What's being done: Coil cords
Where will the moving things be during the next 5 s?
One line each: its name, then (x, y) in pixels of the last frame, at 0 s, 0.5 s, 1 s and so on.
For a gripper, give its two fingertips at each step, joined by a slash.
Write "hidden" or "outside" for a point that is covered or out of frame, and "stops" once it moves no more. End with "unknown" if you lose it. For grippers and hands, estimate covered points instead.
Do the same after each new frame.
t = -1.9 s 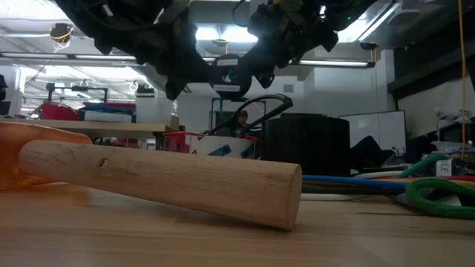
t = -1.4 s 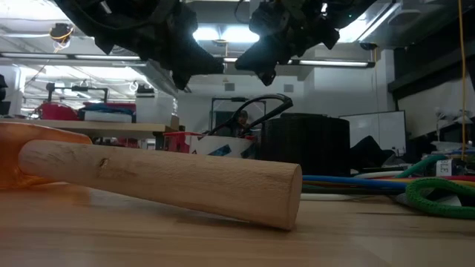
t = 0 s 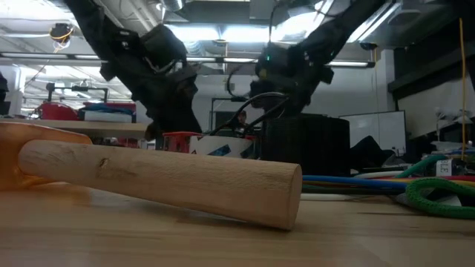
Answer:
robot's left gripper: (194, 144)/(198, 138) (208, 151)/(212, 147) (213, 148)/(216, 144) (213, 148)/(216, 144) (207, 153)/(210, 150) (206, 152)/(209, 148) (205, 151)/(208, 148) (201, 155)/(205, 152) (203, 156)/(207, 152) (212, 156)/(215, 153) (212, 155)/(212, 155)
robot's right gripper: (260, 144)/(262, 149) (255, 135)/(257, 141) (251, 150)/(253, 156) (240, 142)/(242, 149) (240, 146)/(243, 152) (244, 152)/(247, 159) (243, 153)/(247, 159) (243, 152)/(245, 158) (237, 147)/(240, 153) (234, 147)/(237, 153) (231, 131)/(233, 139)

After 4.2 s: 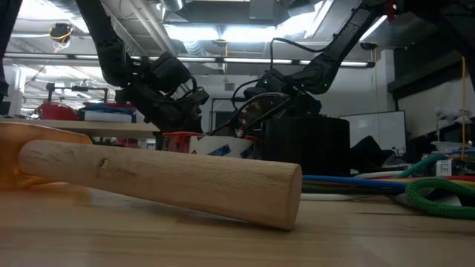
black round spool with white labels: hidden hidden hidden hidden hidden hidden hidden hidden hidden (225, 139) (208, 102)
robot's left gripper: (207, 160)/(210, 156) (213, 155)/(213, 154) (212, 155)/(212, 155) (207, 159)/(210, 155) (207, 160)/(211, 151) (217, 157)/(220, 153) (224, 156)/(225, 155) (224, 156)/(224, 156) (221, 151)/(221, 151) (213, 125)/(213, 124) (199, 86)/(199, 86)
robot's right gripper: (237, 147)/(239, 154) (234, 146)/(236, 153) (235, 128)/(236, 136) (238, 137)/(240, 145) (235, 144)/(238, 151) (232, 147)/(235, 153) (235, 150)/(237, 156) (228, 121)/(229, 129) (230, 81)/(230, 89) (244, 107)/(244, 113) (251, 130)/(252, 136)

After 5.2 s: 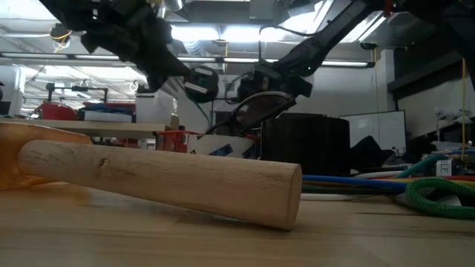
black round spool with white labels: (201, 85) (184, 90) (180, 92) (179, 92) (179, 91) (177, 88) (176, 85) (176, 86) (177, 82) (178, 81) (181, 76)
thin green cord: (200, 109) (181, 113) (175, 113) (175, 113) (174, 113) (174, 113) (174, 112) (174, 112) (175, 111) (176, 109) (176, 106)
robot's left gripper: (189, 74)/(189, 74) (167, 72)/(167, 72) (164, 81)/(164, 81) (165, 80)/(165, 80) (164, 79)/(164, 79) (156, 82)/(156, 82) (160, 74)/(160, 74) (159, 73)/(159, 73) (162, 69)/(162, 69) (162, 69)/(162, 69) (164, 66)/(164, 66)
robot's right gripper: (240, 126)/(240, 132) (216, 106)/(215, 112) (208, 104)/(207, 110) (206, 115)/(207, 124) (198, 95)/(198, 109) (200, 94)/(199, 107) (198, 84)/(195, 100) (203, 83)/(199, 99) (202, 73)/(196, 91) (194, 71)/(190, 82) (193, 76)/(192, 77)

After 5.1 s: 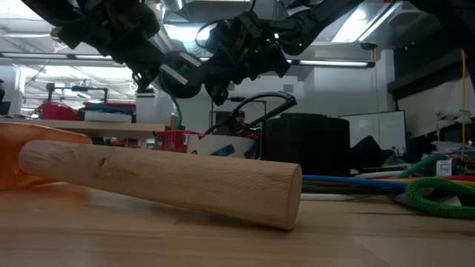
black round spool with white labels: (181, 75) (186, 73) (193, 64) (200, 56) (202, 59) (200, 57) (200, 71) (212, 91) (205, 83) (193, 65) (194, 53)
thin green cord: (177, 105) (178, 107) (177, 105) (176, 104) (174, 105) (180, 102) (186, 100) (180, 90) (158, 100) (156, 103) (162, 93)
robot's left gripper: (167, 64)/(167, 64) (169, 80)/(169, 80) (169, 98)/(169, 97) (170, 122)/(173, 123) (173, 121)/(175, 121) (188, 112)/(188, 112) (206, 93)/(206, 93) (198, 82)/(198, 82) (177, 95)/(177, 95) (169, 106)/(170, 106) (168, 107)/(169, 107)
robot's right gripper: (193, 75)/(192, 76) (199, 91)/(199, 91) (215, 85)/(215, 86) (210, 54)/(210, 55) (211, 57)/(211, 57) (209, 55)/(209, 56) (207, 61)/(207, 62) (220, 85)/(220, 85) (215, 79)/(215, 79) (203, 59)/(203, 59) (205, 49)/(205, 49)

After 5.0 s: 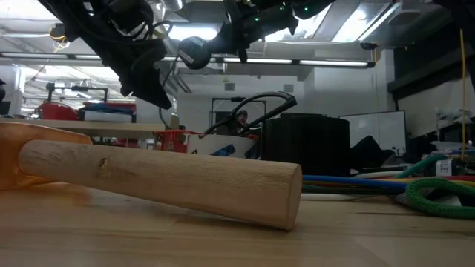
black round spool with white labels: (194, 53) (198, 55) (199, 54) (200, 54) (201, 54) (199, 53) (196, 50) (200, 50) (201, 60) (204, 73) (212, 81)
thin green cord: (162, 93) (166, 93) (190, 95) (191, 96) (192, 97) (197, 92) (204, 83) (211, 76) (211, 81) (206, 91) (198, 96)
robot's left gripper: (168, 107)/(169, 107) (171, 105)/(172, 105) (197, 108)/(197, 108) (199, 120)/(201, 118) (197, 121)/(198, 121) (206, 110)/(206, 110) (217, 110)/(217, 110) (228, 92)/(228, 92) (228, 92)/(228, 92) (222, 105)/(222, 105) (209, 124)/(209, 124)
robot's right gripper: (205, 49)/(205, 49) (208, 51)/(208, 51) (209, 48)/(209, 48) (209, 47)/(209, 47) (209, 47)/(209, 47) (209, 47)/(210, 47) (202, 38)/(202, 38) (198, 49)/(198, 49) (201, 67)/(201, 67) (216, 79)/(216, 79) (224, 85)/(224, 85)

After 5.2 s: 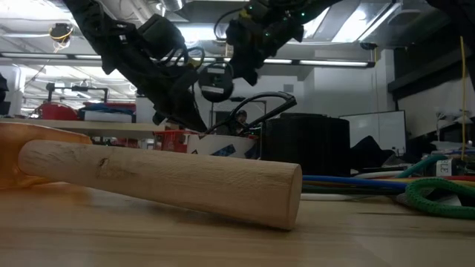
black round spool with white labels: (215, 84) (215, 62) (225, 64) (233, 74) (238, 79) (234, 72) (235, 72) (237, 74) (234, 70) (230, 66) (226, 67)
thin green cord: (194, 99) (199, 96) (204, 96) (205, 96) (212, 98) (207, 95) (207, 95) (210, 95) (207, 94) (204, 93) (203, 93)
robot's left gripper: (204, 130)/(204, 130) (202, 132)/(202, 132) (203, 131)/(203, 131) (202, 132)/(203, 131) (212, 109)/(217, 107) (207, 107)/(211, 106) (205, 109)/(209, 109) (205, 108)/(209, 108) (205, 106)/(209, 106) (204, 110)/(206, 110) (206, 110)/(206, 110)
robot's right gripper: (221, 78)/(221, 78) (220, 57)/(220, 57) (233, 64)/(233, 64) (235, 66)/(235, 66) (242, 74)/(242, 74) (237, 64)/(237, 64) (241, 66)/(241, 66) (241, 67)/(241, 67) (238, 63)/(238, 63) (236, 60)/(236, 60) (232, 60)/(232, 60)

